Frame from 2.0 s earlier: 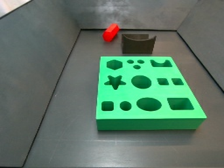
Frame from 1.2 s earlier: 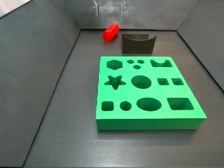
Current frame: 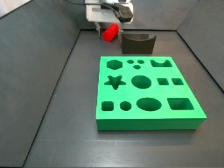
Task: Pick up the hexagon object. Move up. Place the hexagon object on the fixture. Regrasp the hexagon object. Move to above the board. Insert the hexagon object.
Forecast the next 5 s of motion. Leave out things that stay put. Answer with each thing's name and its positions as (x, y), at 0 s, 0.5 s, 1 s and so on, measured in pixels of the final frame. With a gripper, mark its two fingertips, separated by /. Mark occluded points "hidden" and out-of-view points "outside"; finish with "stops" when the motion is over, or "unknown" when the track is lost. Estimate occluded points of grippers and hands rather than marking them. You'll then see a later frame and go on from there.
red hexagonal peg: (111, 33) (110, 33) (110, 33) (110, 32) (110, 22) (110, 11) (110, 0) (115, 6) (124, 11) (132, 7) (139, 1)
gripper: (119, 38)/(102, 36) (114, 39)/(107, 38) (114, 39)/(106, 38) (114, 38)/(106, 38) (115, 28)/(107, 28) (115, 19)/(107, 18) (115, 4)/(107, 4) (120, 8)/(111, 8) (129, 20)/(120, 20) (146, 5)/(135, 6) (148, 5)/(137, 5)

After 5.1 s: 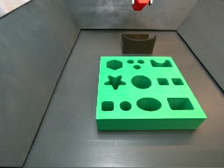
red hexagonal peg: (141, 0) (140, 10) (139, 27) (139, 35) stops
gripper: (148, 5)/(137, 5) (147, 15)/(137, 15) (145, 36)/(136, 36) (145, 40)/(136, 40) (152, 38)/(131, 38) (156, 21)/(133, 22) (159, 8)/(135, 8) (161, 1)/outside (160, 1)/outside outside outside

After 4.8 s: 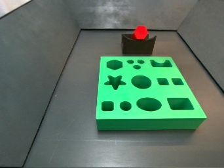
red hexagonal peg: (139, 35) (139, 35) (139, 35) (139, 35) (139, 35) (139, 35) (139, 35) (138, 34) (139, 23) (140, 8) (140, 1)
gripper: outside outside outside outside (152, 10)/(129, 10) (149, 25)/(128, 26) (148, 35)/(128, 35) (144, 35)/(132, 35) (143, 23)/(134, 24) (144, 9)/(134, 9) outside

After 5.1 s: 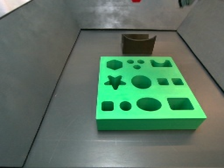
red hexagonal peg: (140, 0) hidden hidden hidden hidden (115, 0) (115, 1) (116, 2) (116, 5) (115, 16) (115, 25)
gripper: outside outside outside outside outside outside outside outside outside (126, 6)/(109, 3) (125, 16)/(110, 14)

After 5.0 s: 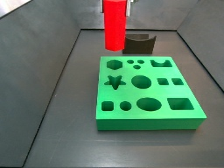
red hexagonal peg: (115, 25) (113, 30) (111, 41) (112, 43) (114, 45) (115, 46) (115, 48) (115, 48) (117, 49) (116, 50) (115, 53)
gripper: (125, 16)/(110, 14) (122, 22)/(108, 20) (119, 35)/(106, 32) (121, 37)/(108, 35) (122, 39)/(109, 36) (124, 40)/(111, 38) (123, 42)/(110, 40) (124, 43)/(111, 41) (125, 42)/(112, 41) (124, 42)/(112, 41) (123, 44)/(111, 42)

